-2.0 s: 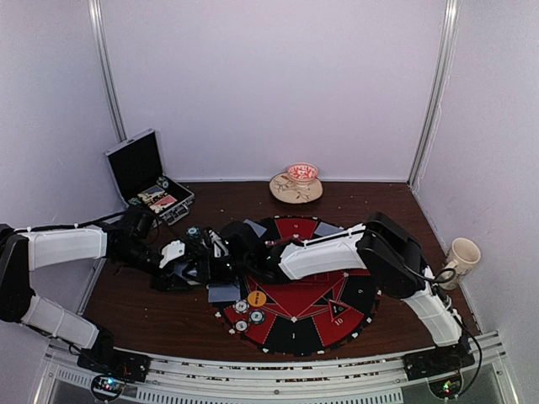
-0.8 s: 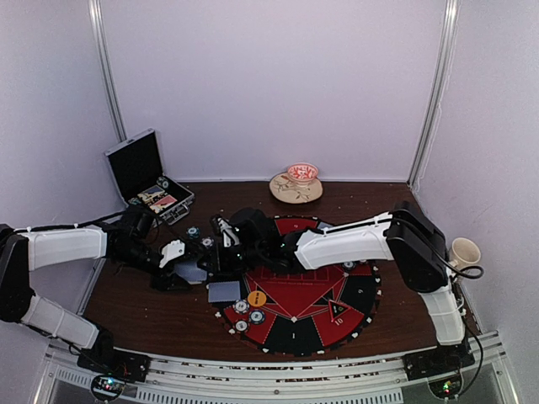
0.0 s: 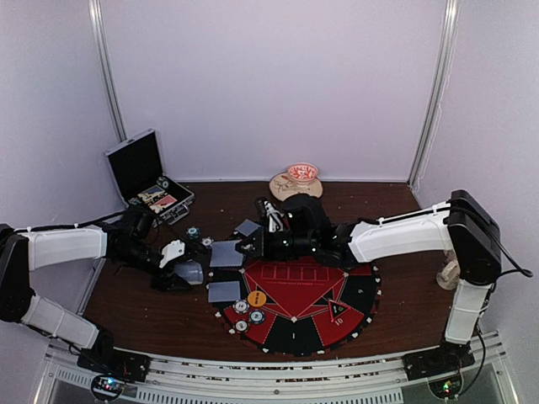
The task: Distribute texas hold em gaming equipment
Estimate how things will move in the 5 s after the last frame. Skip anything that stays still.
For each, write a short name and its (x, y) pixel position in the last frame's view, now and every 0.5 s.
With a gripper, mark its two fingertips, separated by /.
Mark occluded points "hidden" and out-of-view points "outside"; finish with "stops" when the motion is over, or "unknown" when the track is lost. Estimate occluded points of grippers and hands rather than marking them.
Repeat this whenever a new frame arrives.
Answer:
blue-backed playing card: (227, 253) (286, 235) (327, 227) (329, 231) stops
robot's right gripper: (237, 248)/(237, 248) (311, 219)/(311, 219) (337, 224)/(337, 224) (342, 230)/(342, 230) (339, 226)/(341, 229) (341, 226)/(347, 233) (333, 212)/(345, 220) (237, 241)/(251, 244) (196, 267)/(212, 269) (187, 270)/(203, 272) (187, 273)/(202, 275)

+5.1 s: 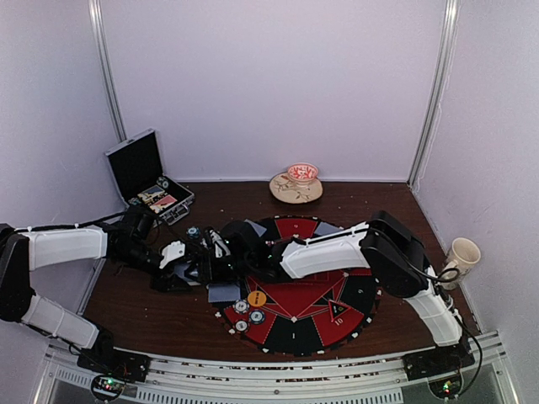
blue-backed playing card: (188, 271) (189, 271) (190, 271) (190, 271) (212, 263) (223, 264) (223, 273) (223, 282) (223, 287) stops
robot's right gripper: (188, 273)/(202, 274) (196, 271)/(206, 272) (200, 269)/(205, 269) (199, 271)/(199, 271) (218, 261)/(218, 261) (240, 263)/(240, 263) (233, 280)/(233, 280) (232, 283)/(232, 283) (231, 283)/(236, 283) (230, 272)/(245, 272) (193, 269)/(209, 269)

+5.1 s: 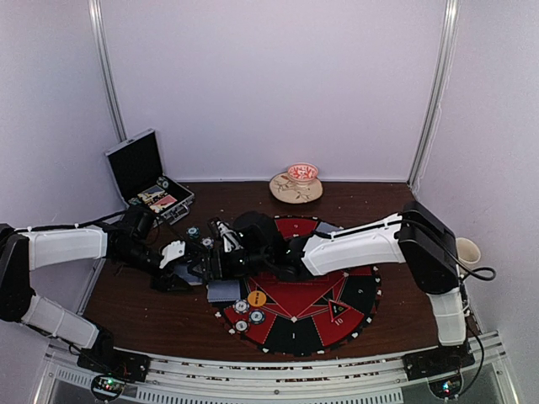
blue-backed playing card: (188, 271) (188, 271) (188, 271) (188, 271) (190, 271) (195, 268) (212, 258) (234, 235) (249, 226) stops
robot's right gripper: (190, 269)/(206, 270) (189, 271)/(209, 272) (185, 273)/(204, 274) (191, 273)/(204, 273) (198, 271)/(205, 271) (202, 268)/(202, 268) (217, 261)/(217, 261) (241, 229)/(241, 229) (257, 225)/(257, 225) stops

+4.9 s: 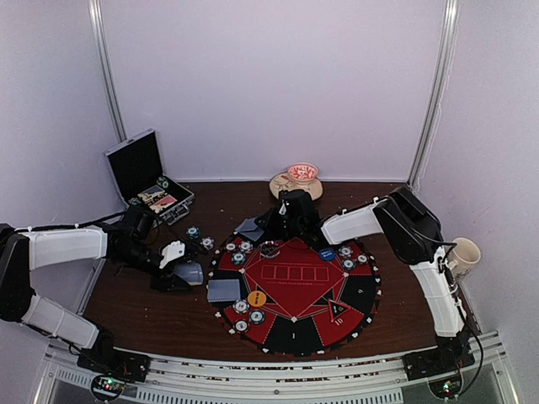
robot's right gripper: (257, 221)/(259, 223) (258, 227)/(264, 231) (256, 228)/(266, 232) (251, 225)/(266, 230) (228, 236)/(247, 238) (201, 270)/(221, 269) (189, 269)/(209, 269) (187, 272)/(206, 272) (193, 271)/(208, 271) (197, 270)/(209, 270) (198, 270)/(203, 269)

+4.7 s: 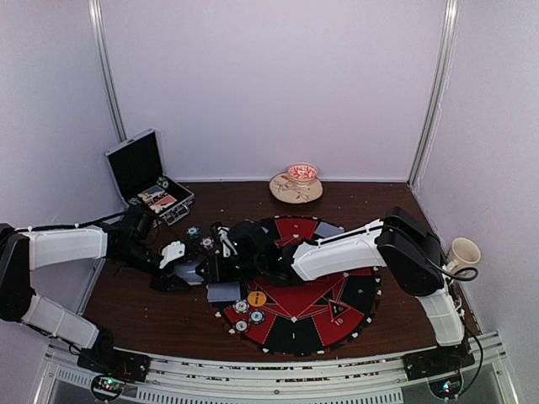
blue-backed face card: (189, 272) (190, 271) (191, 271) (196, 269) (211, 265) (247, 250) (269, 247) hidden hidden hidden hidden
robot's right gripper: (198, 269)/(207, 269) (199, 270)/(202, 270) (200, 270)/(200, 270) (203, 267)/(203, 267) (223, 261)/(223, 261) (263, 244)/(263, 244) (276, 249)/(276, 249) (277, 272)/(277, 272) (269, 272)/(269, 272) (265, 276)/(265, 276) (270, 274)/(270, 274)

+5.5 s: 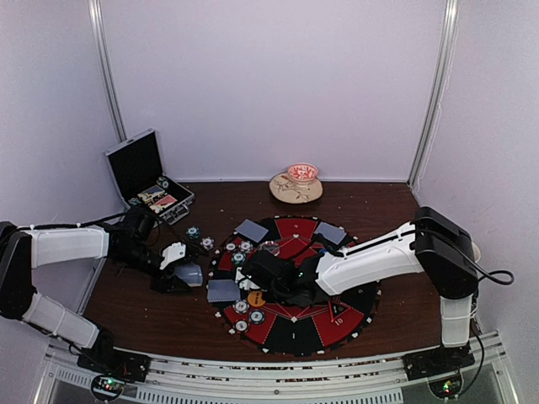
robot's right gripper: (269, 272)/(269, 272) (266, 274)/(266, 274) (267, 271)/(267, 271) (266, 269)/(266, 269) (263, 274)/(263, 274) (264, 281)/(264, 276) (261, 280)/(264, 265) (243, 267)/(266, 234) (211, 254)/(240, 245) (194, 266)/(218, 266) (187, 271)/(209, 272)

